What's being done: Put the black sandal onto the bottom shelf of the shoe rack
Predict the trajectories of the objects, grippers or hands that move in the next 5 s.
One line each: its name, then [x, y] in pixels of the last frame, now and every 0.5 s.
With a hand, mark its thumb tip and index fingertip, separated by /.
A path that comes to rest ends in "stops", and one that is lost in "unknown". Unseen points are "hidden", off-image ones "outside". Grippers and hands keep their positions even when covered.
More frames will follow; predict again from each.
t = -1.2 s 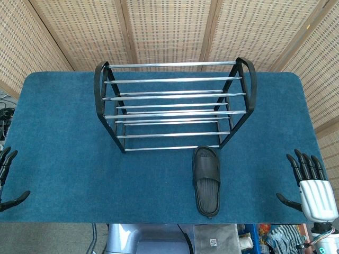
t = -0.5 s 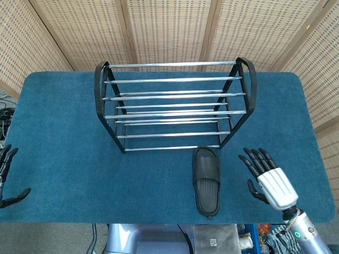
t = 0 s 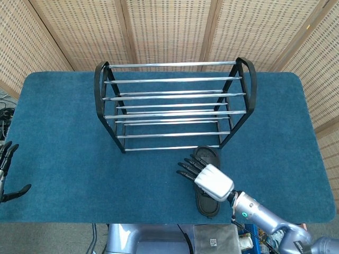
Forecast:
black sandal: [207, 181] [207, 181] [212, 183] [230, 187] [233, 187] [233, 187] [233, 187] [233, 187] [234, 185] [234, 184] [222, 184]
left robot hand: [31, 185]/[19, 145] [32, 185]/[21, 145] [32, 185]/[20, 145] [34, 186]/[23, 145] [35, 187]/[25, 146] [33, 186]/[22, 146] [33, 186]/[22, 145] [34, 186]/[24, 146] stops
right robot hand: [197, 192]/[177, 171] [194, 181]/[178, 165] [207, 179]/[200, 161] [235, 182]/[235, 162] [230, 185]/[216, 157] [221, 198]/[202, 168] [223, 204]/[205, 173] [230, 203]/[212, 173] [232, 202]/[214, 172] [232, 200]/[215, 172] [221, 201]/[201, 178]

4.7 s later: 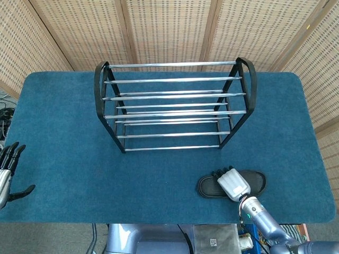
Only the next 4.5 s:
black sandal: [231, 184] [216, 185] [195, 183] [188, 161] [184, 143] [181, 137] [179, 136] [176, 136] stops
left robot hand: [35, 186]/[25, 146] [35, 186]/[26, 146] [36, 183]/[27, 143] [36, 180]/[27, 140] [36, 178]/[27, 139] [37, 178]/[28, 139] [37, 178]/[28, 139] [37, 179]/[28, 140] [36, 181]/[28, 141] [35, 185]/[25, 144]
right robot hand: [230, 199]/[213, 173] [215, 203]/[193, 182] [194, 204]/[172, 194] [188, 179]/[168, 173] [184, 162]/[165, 156] [181, 157]/[161, 150] [178, 158]/[159, 150] [173, 163]/[157, 155] [183, 169]/[167, 161] [223, 179]/[213, 156]

